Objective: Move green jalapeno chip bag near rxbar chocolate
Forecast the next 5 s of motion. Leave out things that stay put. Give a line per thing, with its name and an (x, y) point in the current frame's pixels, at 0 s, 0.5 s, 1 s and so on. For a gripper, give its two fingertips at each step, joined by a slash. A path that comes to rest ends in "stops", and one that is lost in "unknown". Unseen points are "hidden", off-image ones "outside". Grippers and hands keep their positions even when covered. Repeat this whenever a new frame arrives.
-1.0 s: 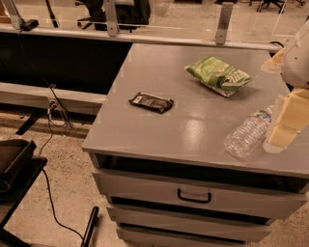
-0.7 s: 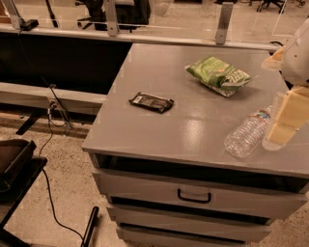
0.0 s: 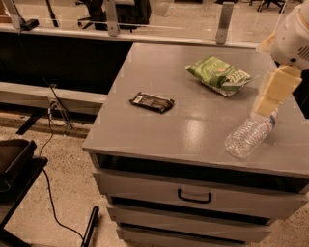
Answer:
green jalapeno chip bag: (219, 76) (219, 76) (219, 76) (219, 76) (219, 77) (217, 77) (212, 77) (197, 69) (180, 63) (168, 66) (163, 75)
robot gripper with yellow fingers: (257, 117)/(258, 50) (244, 103)/(249, 44) (233, 98)/(241, 46) (222, 96)/(233, 49) (219, 96)/(228, 62) (216, 93)/(223, 72) (212, 90)/(217, 75) (197, 81)/(202, 66) (182, 75)/(186, 60) (172, 79)/(176, 63) (167, 85)/(169, 68)

